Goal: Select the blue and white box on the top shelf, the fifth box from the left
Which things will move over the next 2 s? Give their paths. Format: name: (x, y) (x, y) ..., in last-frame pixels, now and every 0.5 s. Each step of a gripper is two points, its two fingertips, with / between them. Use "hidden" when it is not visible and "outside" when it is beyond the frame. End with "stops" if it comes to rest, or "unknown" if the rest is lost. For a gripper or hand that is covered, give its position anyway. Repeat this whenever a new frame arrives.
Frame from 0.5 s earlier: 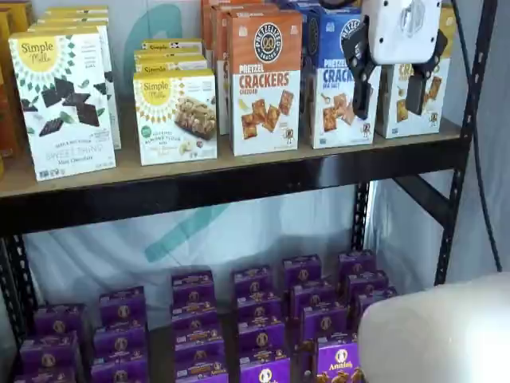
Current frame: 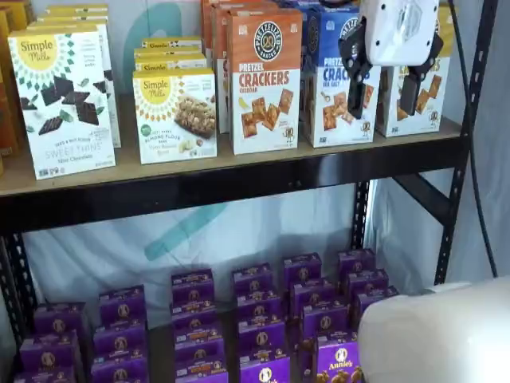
robot gripper: (355, 117)/(407, 113) (348, 117)/(398, 114) (343, 93)/(390, 88) (339, 71)/(385, 67) (335, 50)/(380, 46)

